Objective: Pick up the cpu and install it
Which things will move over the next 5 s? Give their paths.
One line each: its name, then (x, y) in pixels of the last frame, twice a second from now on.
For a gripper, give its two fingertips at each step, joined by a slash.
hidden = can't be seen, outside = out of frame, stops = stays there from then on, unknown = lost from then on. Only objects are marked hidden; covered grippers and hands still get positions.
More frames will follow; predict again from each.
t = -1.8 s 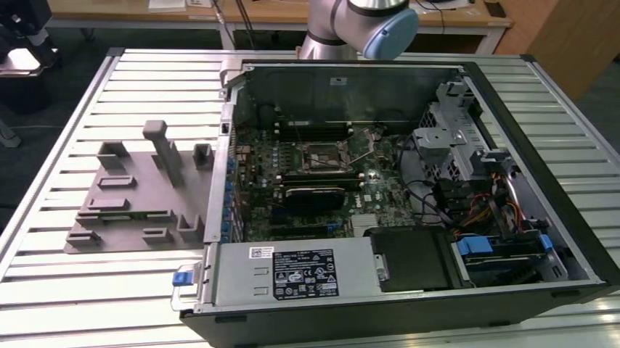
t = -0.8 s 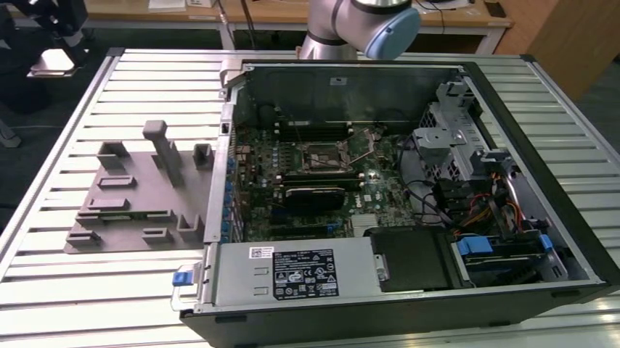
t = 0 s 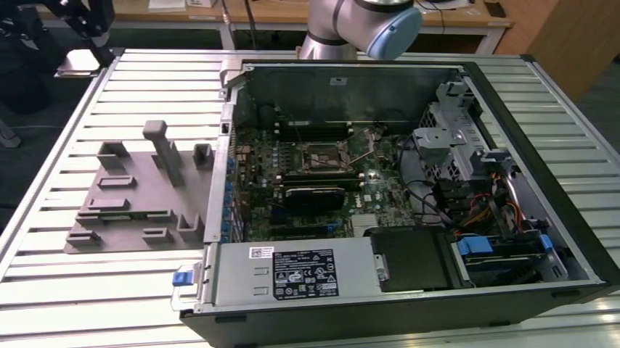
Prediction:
silver cpu: (78, 63) (93, 63) (108, 63) (122, 62) (137, 62) (148, 62) (159, 63) (167, 65) (174, 68) (181, 70) (187, 71)
gripper: (115, 75)/(77, 76) (127, 75)/(90, 76) (140, 75)/(103, 76) (154, 75)/(117, 76) (167, 75)/(131, 76) (179, 75)/(143, 76) (188, 76)/(152, 77) (195, 78)/(160, 79) (201, 80)/(166, 82) (207, 82)/(172, 83) (213, 83)/(178, 84)

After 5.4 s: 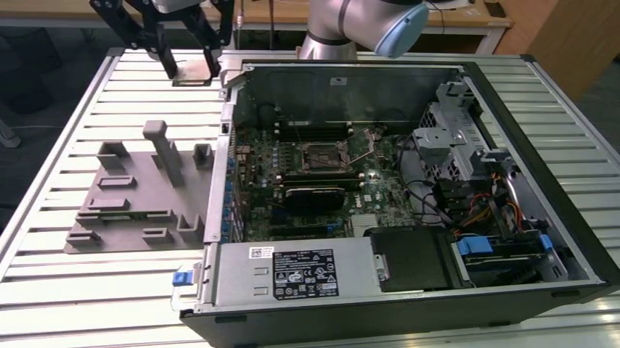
silver cpu: (192, 72) (202, 73) (212, 74) (222, 74) (230, 77) (237, 80) (244, 82) (249, 84) (254, 87) (258, 88) (262, 90)
gripper: (218, 84)/(183, 85) (228, 84)/(193, 85) (237, 85)/(202, 86) (245, 86)/(211, 87) (253, 89)/(219, 90) (259, 91)/(226, 92) (265, 93)/(232, 95) (270, 95)/(237, 96) (274, 97)/(242, 98) (278, 98)/(246, 99) (282, 100)/(251, 101)

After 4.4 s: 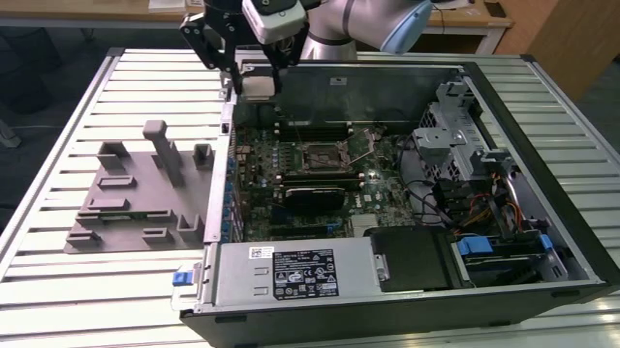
silver cpu: (258, 88) (261, 90) (265, 91) (269, 93) (271, 95) (273, 97) (275, 99) (277, 102) (279, 104) (281, 106) (283, 108)
gripper: (277, 98)/(245, 99) (282, 100)/(250, 101) (285, 101)/(253, 102) (287, 102)/(256, 104) (289, 104)/(258, 105) (291, 106)/(260, 107) (293, 108)/(262, 109) (294, 110)/(264, 111) (297, 112)/(267, 113) (298, 114)/(268, 115) (299, 117)/(270, 118)

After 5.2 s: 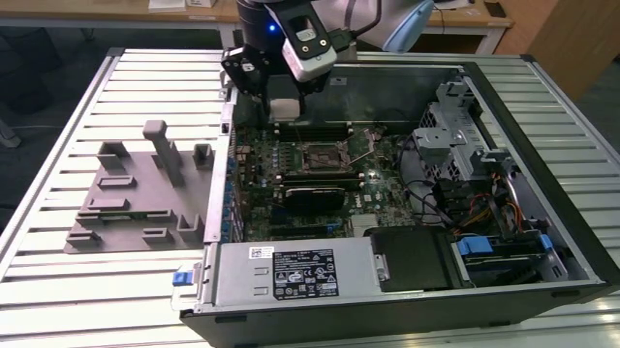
silver cpu: (284, 109) (290, 111) (296, 111) (302, 111) (307, 113) (311, 115) (314, 117) (318, 119) (322, 122) (324, 124) (324, 126)
gripper: (301, 118)/(272, 119) (306, 118)/(278, 119) (312, 118)/(284, 119) (316, 118)/(289, 119) (321, 119)/(294, 120) (324, 121)/(297, 122) (327, 123)/(300, 124) (331, 126)/(304, 126) (335, 128)/(309, 128) stops

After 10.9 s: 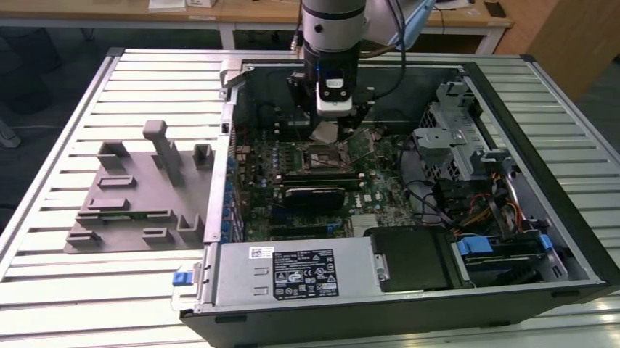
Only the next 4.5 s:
gripper: (338, 142)/(316, 133) (338, 144)/(317, 133) (337, 145)/(318, 133) (337, 147)/(319, 134) (336, 148)/(320, 134) (335, 149)/(321, 134) (334, 150)/(322, 134) stops

